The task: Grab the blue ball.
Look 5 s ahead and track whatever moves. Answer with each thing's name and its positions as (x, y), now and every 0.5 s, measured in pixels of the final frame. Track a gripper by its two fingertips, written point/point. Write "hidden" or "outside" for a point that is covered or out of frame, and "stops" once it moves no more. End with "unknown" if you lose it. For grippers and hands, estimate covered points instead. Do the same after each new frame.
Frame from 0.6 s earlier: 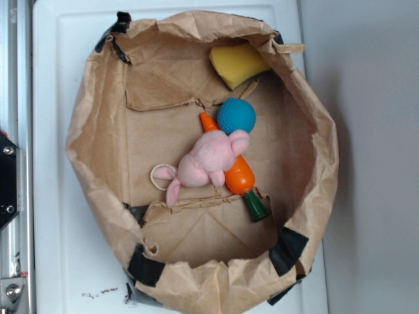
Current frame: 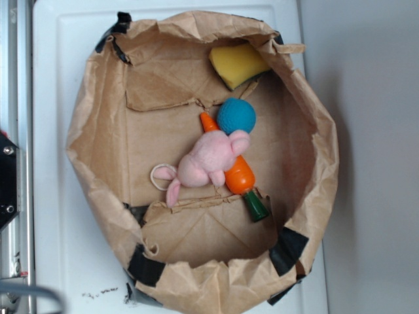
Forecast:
robot's right gripper: (27, 158)/(33, 272) (105, 164)/(137, 262) (109, 164)/(140, 262) (132, 127)/(183, 186) (166, 140)/(216, 193) (183, 135)/(234, 184) (196, 128)/(242, 177) (200, 128)/(240, 178) (204, 113)/(248, 160) (223, 116)/(267, 158) (236, 131)/(270, 162)

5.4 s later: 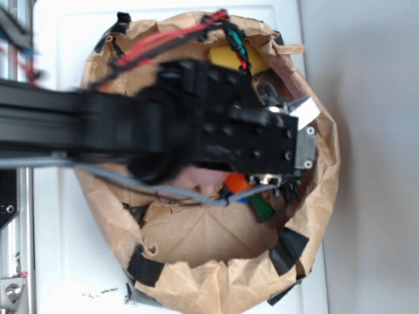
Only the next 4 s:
blue ball: hidden hidden (243, 135) (243, 135) hidden hidden hidden hidden (228, 154)
pink plush bunny: (195, 173) hidden hidden (133, 200) stops
orange toy carrot: (234, 173) (233, 172) (232, 171) (232, 171) (232, 171) (232, 171) (232, 171) (232, 171) (209, 184)
robot's right gripper: (240, 161)/(262, 185) (203, 176)/(212, 195) (152, 203)/(158, 238) (198, 146)/(232, 201) (218, 122)/(258, 173) (229, 123)/(266, 170) (230, 123)/(267, 167) (244, 135)/(270, 166) (218, 155)/(240, 185)

